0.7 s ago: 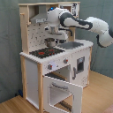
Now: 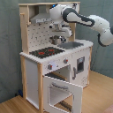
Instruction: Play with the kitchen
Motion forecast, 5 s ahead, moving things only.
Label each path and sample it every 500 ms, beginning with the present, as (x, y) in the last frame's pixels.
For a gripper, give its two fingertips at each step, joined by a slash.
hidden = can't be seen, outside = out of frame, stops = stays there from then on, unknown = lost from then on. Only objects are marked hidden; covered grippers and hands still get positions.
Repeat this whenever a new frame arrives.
small silver metal pot: (55, 40) (58, 39) (61, 39) (62, 39) (64, 39) (66, 40) (67, 40) (68, 40) (68, 40) (69, 40) (70, 40)
gripper: (62, 40)/(62, 40) (66, 39)/(66, 39) (68, 38)/(68, 38) (69, 38)/(69, 38) (71, 39)/(71, 39) (72, 39)/(72, 39) (73, 39)/(73, 39) (73, 40)/(73, 40) (74, 40)/(74, 40) (74, 40)/(74, 40) (76, 40)/(76, 40)

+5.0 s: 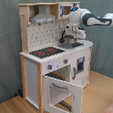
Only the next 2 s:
small silver metal pot: (70, 40) (71, 42) (71, 45) (70, 46) (70, 47)
gripper: (76, 40)/(76, 40) (77, 43)/(77, 43) (77, 45)/(77, 45) (73, 43)/(80, 46) (74, 40)/(80, 42)

